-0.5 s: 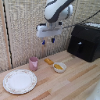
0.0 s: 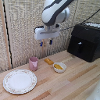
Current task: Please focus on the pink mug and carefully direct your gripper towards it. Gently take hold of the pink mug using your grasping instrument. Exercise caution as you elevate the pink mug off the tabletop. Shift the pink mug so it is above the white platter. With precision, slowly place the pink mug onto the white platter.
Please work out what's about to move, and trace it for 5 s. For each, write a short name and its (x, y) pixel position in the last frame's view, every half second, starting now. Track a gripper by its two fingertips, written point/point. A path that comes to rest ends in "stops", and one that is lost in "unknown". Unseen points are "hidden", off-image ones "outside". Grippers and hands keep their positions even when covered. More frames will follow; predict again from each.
pink mug: (33, 64) (33, 64) (33, 64) (33, 64) (33, 64) (33, 64) (33, 64) (32, 60) (29, 54) (24, 55) (19, 63)
gripper: (51, 44)/(42, 45) (45, 48)/(37, 50) (45, 52)/(37, 54) (44, 57)/(36, 59) (43, 63)/(35, 65) (42, 63)/(35, 65) (39, 63)/(37, 63) (37, 59)/(37, 60) (34, 52)/(34, 52) (28, 52)/(27, 52) (22, 58)/(22, 58)

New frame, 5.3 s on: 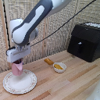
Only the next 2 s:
pink mug: (17, 68) (20, 77) (20, 78) (22, 77) (22, 77)
gripper: (20, 64)/(20, 64) (22, 72)/(22, 73) (23, 75)/(22, 75) (23, 73)/(23, 73) (25, 72)/(23, 74)

